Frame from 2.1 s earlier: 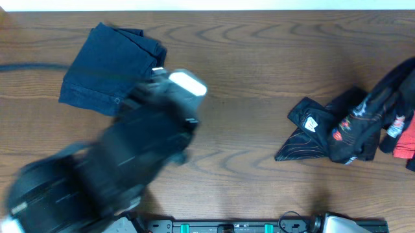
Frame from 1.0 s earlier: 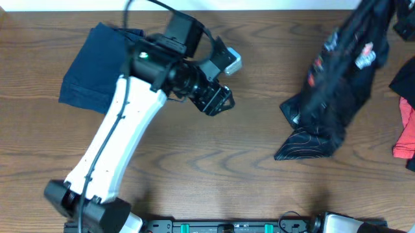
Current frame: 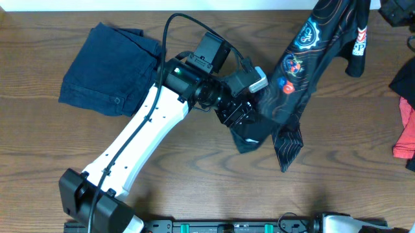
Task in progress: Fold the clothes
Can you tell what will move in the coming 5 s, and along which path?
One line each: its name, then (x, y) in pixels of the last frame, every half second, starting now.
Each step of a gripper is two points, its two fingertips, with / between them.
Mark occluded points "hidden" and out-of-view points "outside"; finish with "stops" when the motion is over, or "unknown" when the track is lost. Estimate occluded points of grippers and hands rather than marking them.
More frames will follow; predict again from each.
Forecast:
black patterned jersey: (303, 75) (303, 75) (307, 78) (309, 79) (309, 80) (310, 80) (310, 80) (306, 79) (301, 79) (299, 79) (302, 79)
robot's left gripper: (246, 98)/(257, 114) (260, 103)/(271, 123) (261, 95)/(277, 112) (282, 108)/(297, 125) (282, 89)/(298, 105) (240, 72)/(256, 83) (279, 103)/(294, 118) (289, 110)/(304, 124) (279, 99)/(295, 111) (280, 101)/(281, 102) (266, 105)/(267, 105)

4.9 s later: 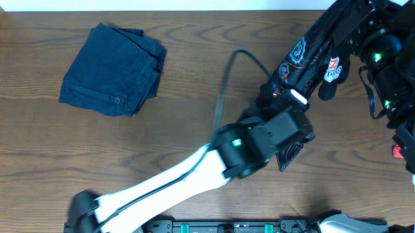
black patterned jersey: (302, 80) (303, 79) (300, 77) (293, 77) (292, 77) (295, 78) (292, 78) (285, 78) (278, 77) (277, 79) (272, 90)
robot's left gripper: (271, 106)/(271, 106) (260, 107)/(292, 130) (268, 111)/(299, 132) (270, 118)/(297, 133) (272, 118)/(273, 119) (243, 104)/(245, 104) (254, 114)/(281, 121) (260, 117)/(288, 121) (252, 110)/(279, 113) (247, 112)/(248, 112) (213, 105)/(214, 105)

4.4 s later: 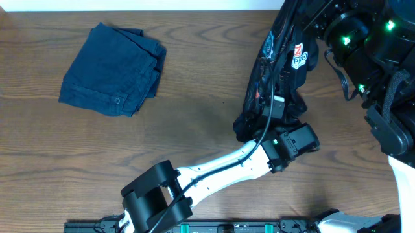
black patterned jersey: (278, 76) (273, 88) (268, 99) (260, 102) (252, 119) (243, 128) (232, 121) (226, 116) (239, 111) (251, 107) (256, 105)
robot's left gripper: (249, 110)/(250, 111) (223, 106)/(224, 106) (167, 101)/(169, 101) (162, 93)/(163, 94) (111, 78)/(113, 78) (118, 53)/(119, 53) (110, 41)/(112, 42) (99, 45)/(101, 46) outside (173, 1)/(177, 2) (139, 5)/(174, 13)
robot's right gripper: outside outside (373, 33)/(373, 33) (365, 57)/(365, 57) outside outside outside outside outside outside (344, 19)/(373, 28)

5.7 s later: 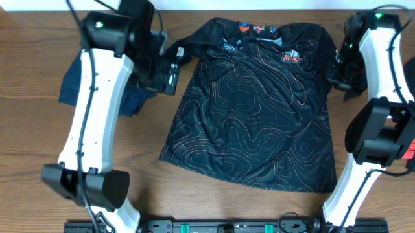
black patterned jersey: (255, 106) (255, 106) (255, 106) (255, 106) (256, 106) (257, 107) (259, 106) (261, 106) (263, 107) (264, 108) (270, 113)
robot's left gripper: (135, 80)/(170, 85) (114, 85)/(153, 87) (140, 138)/(171, 139) (154, 151)/(180, 150) (156, 150)/(181, 149) (157, 150)/(179, 149) (169, 157)/(189, 157) (179, 166)/(180, 166) (169, 161)/(189, 159) (187, 181)/(188, 181) (203, 202)/(204, 202)
robot's right gripper: (326, 97)/(342, 101) (337, 89)/(359, 96) (328, 134)/(350, 146) (328, 161)/(342, 173) (328, 174)/(338, 184) (334, 183)/(334, 183) (347, 173)/(347, 173) (351, 173)/(351, 173) (356, 170)/(356, 170) (358, 162)/(358, 162) (393, 153)/(393, 153)

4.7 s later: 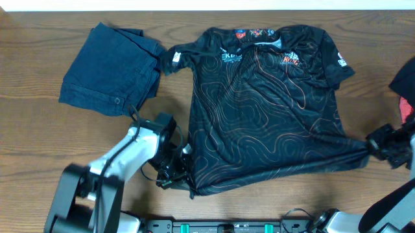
black patterned jersey: (265, 108) (273, 117) (279, 121) stops
robot's left gripper: (193, 191)/(194, 190) (203, 210)/(211, 209) (203, 191)/(215, 189) (198, 146)/(210, 146) (203, 155)/(221, 158) (210, 174)/(227, 180) (206, 180)/(222, 186) (204, 179)/(221, 185) (201, 154)/(220, 157) (193, 147)/(213, 149) (194, 144)/(214, 146)
robot's right gripper: (373, 152)/(373, 152) (398, 154)/(400, 160) (399, 126)/(406, 141) (399, 134)/(414, 160) (398, 130)/(414, 163) (377, 142)/(391, 175) (390, 114)/(384, 147) (382, 124)/(385, 148) (372, 151)/(372, 151) (379, 161)/(379, 161) (395, 140)/(395, 140)

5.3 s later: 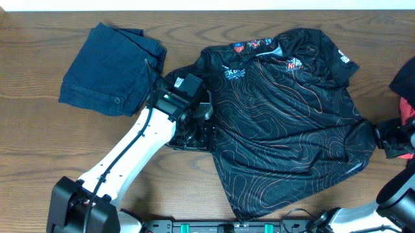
black patterned jersey: (279, 120) (279, 120) (279, 120) (279, 120) (279, 120) (279, 120) (280, 121) (282, 122) (286, 124) (289, 126) (295, 129)
robot's left gripper: (194, 144)/(214, 146) (194, 144)/(214, 146) (194, 144)/(214, 146) (193, 145)/(213, 147) (193, 145)/(213, 147) (193, 145)/(213, 147) (192, 147)/(212, 149) (195, 139)/(215, 143) (199, 116)/(220, 122) (198, 116)/(220, 121) (202, 105)/(226, 112)
robot's right gripper: (376, 139)/(376, 139) (394, 153)/(394, 153) (380, 139)/(380, 139) (379, 135)/(379, 135) outside (374, 131)/(374, 131) (392, 151)/(392, 151) outside (356, 139)/(360, 146) (361, 173)/(363, 176) (363, 158)/(366, 166)

